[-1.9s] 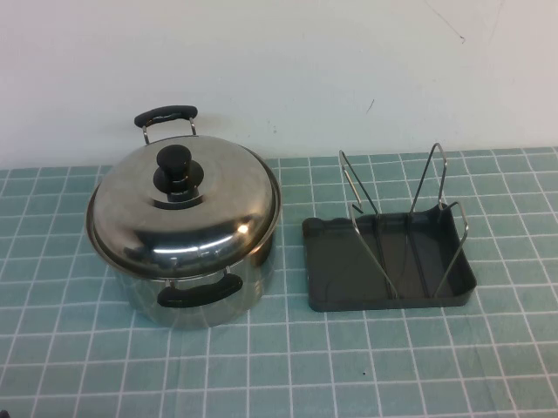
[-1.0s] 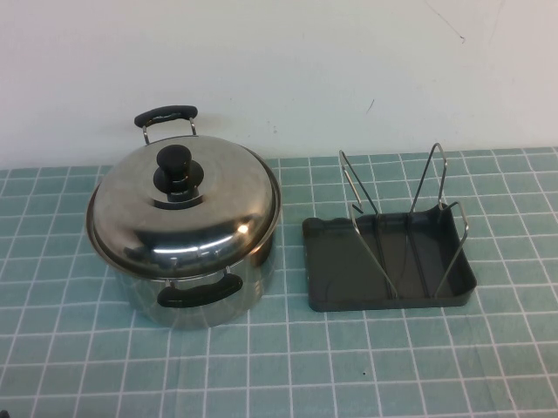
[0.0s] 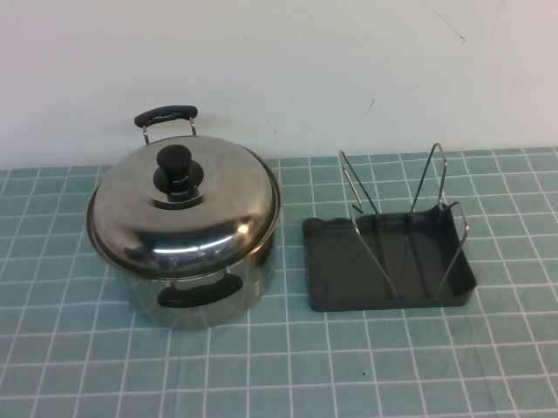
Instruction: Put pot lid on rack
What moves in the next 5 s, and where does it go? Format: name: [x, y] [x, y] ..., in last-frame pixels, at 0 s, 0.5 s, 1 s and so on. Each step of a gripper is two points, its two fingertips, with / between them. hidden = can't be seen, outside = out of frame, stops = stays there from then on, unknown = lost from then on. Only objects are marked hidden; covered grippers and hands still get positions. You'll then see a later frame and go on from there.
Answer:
steel pot lid with black knob: [183, 206] [183, 206] [183, 206] [183, 206] [183, 206] [184, 197] [211, 148] [328, 101] [420, 117] [444, 110] [461, 105]
robot's left gripper: outside outside outside [80, 137]/[141, 152] [136, 138]/[188, 158] [175, 152]/[200, 161] [152, 37]/[180, 46] [284, 8]/[316, 24] [355, 19]/[390, 34] [349, 15]/[381, 25] [360, 24]/[392, 35]
robot's right gripper: outside outside outside outside outside outside outside outside outside outside/[553, 148] outside

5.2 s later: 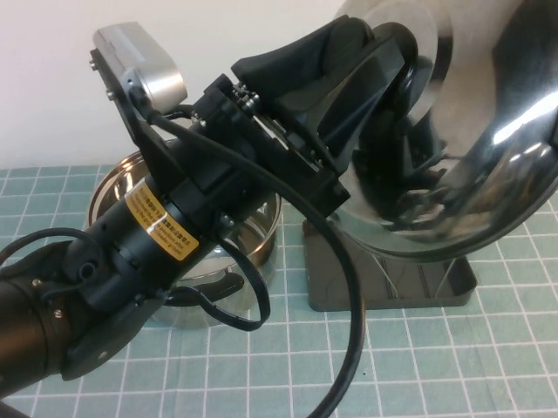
steel pot lid with black knob: [466, 104] [502, 129] [478, 96] [398, 128] [397, 178] [404, 194] stops
robot's left gripper: [363, 25]/[396, 39] outside [239, 83]/[240, 84] [251, 174]/[251, 174] [275, 197]/[275, 197] [248, 195]/[248, 196] [42, 137]/[42, 137] outside outside outside outside
robot's right gripper: outside outside [522, 41]/[522, 42] [420, 91]/[420, 92] [399, 152]/[400, 152] [427, 147]/[439, 153] outside outside outside outside outside

